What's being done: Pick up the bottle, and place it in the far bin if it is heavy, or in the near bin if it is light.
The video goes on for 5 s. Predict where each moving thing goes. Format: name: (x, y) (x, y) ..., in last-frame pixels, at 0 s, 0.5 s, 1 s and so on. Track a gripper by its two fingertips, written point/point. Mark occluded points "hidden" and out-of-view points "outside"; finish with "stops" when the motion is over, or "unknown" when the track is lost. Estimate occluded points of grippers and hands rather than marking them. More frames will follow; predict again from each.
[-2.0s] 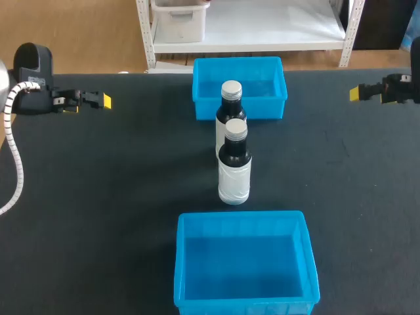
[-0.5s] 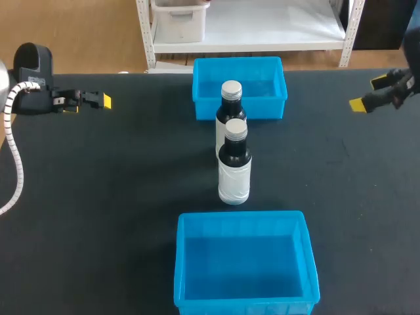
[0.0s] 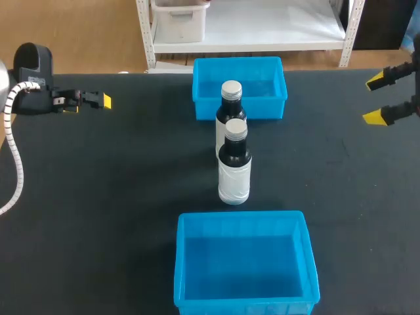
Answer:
robot's right gripper: (366, 118)/(368, 88) (368, 129)/(354, 101) (350, 130)/(340, 103) (337, 144)/(333, 111) (316, 153)/(314, 117) (298, 158)/(295, 122) (282, 164)/(279, 129) (270, 162)/(266, 128) (259, 163)/(255, 129) (245, 159)/(243, 127) (240, 160)/(237, 128)

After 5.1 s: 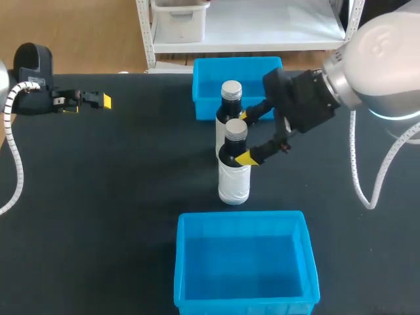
dark bottle with white label: (235, 164) (235, 164) (235, 164) (235, 164) (235, 164) (236, 162) (239, 160) (241, 160) (240, 152) (250, 146) (259, 140)
robot's right gripper: (239, 160)/(237, 129) (235, 161)/(234, 131) (231, 163)/(231, 132) (230, 161)/(231, 131) (228, 157)/(229, 131) (229, 154)/(231, 131) (233, 149)/(234, 134) (233, 151)/(233, 136) (232, 143)/(233, 127) (242, 138)/(242, 122) (252, 129)/(253, 114)

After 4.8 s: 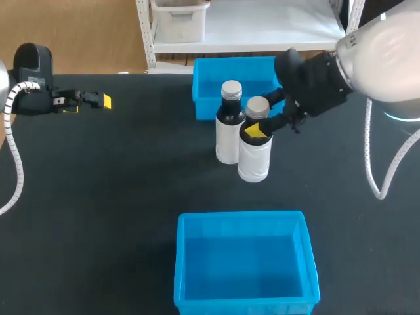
dark bottle with white label: (255, 142) (264, 138) (270, 131) (279, 121) (287, 112) (297, 106) (310, 104) (311, 95) (304, 80) (297, 68) (287, 55)
robot's right gripper: (248, 131)/(249, 116) (257, 128)/(258, 112) (264, 121)/(265, 105) (273, 110)/(274, 95) (281, 101)/(282, 85) (292, 94)/(294, 79) (306, 93)/(307, 78) (307, 83)/(308, 68) (300, 68)/(300, 53) (293, 55)/(293, 41) (283, 42)/(284, 27)

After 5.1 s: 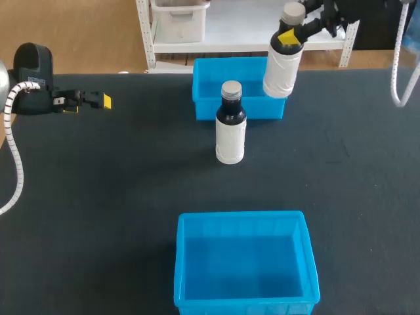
dark bottle with white label: (285, 52) (266, 49) (243, 43) (227, 42) (215, 47) (214, 51) (214, 54) (213, 58) (213, 62) (213, 67) (212, 70)
robot's right gripper: (280, 39)/(281, 24) (260, 37)/(260, 23) (236, 30)/(236, 17) (220, 30)/(219, 18) (208, 35)/(208, 23) (206, 37)/(207, 25) (205, 44)/(207, 32) (204, 47)/(206, 36) (204, 50)/(206, 39) (203, 57)/(206, 46) (203, 61)/(206, 50)

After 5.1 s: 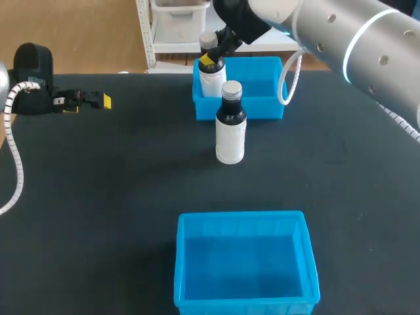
dark bottle with white label: (212, 71) (212, 71) (212, 71) (212, 71) (215, 71) (219, 70) (222, 71) stops
robot's right gripper: (203, 61)/(206, 50) (203, 62)/(206, 51) (202, 62)/(206, 52) (203, 63)/(207, 52) (200, 69)/(209, 47) (213, 57)/(223, 35) (238, 53)/(246, 33) (252, 50)/(257, 30) (283, 47)/(283, 28) (307, 60)/(301, 40) (301, 88)/(295, 68)

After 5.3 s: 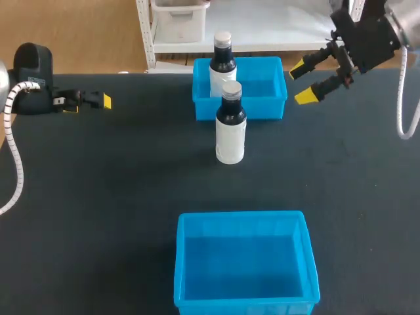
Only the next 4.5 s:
robot's right gripper: (297, 99)/(292, 77) (274, 115)/(277, 86) (260, 123)/(266, 92) (258, 118)/(260, 90) (248, 116)/(248, 90) (240, 119)/(240, 93) (232, 120)/(232, 94) (227, 120)/(227, 96) (225, 121)/(226, 98) (225, 114)/(225, 100)

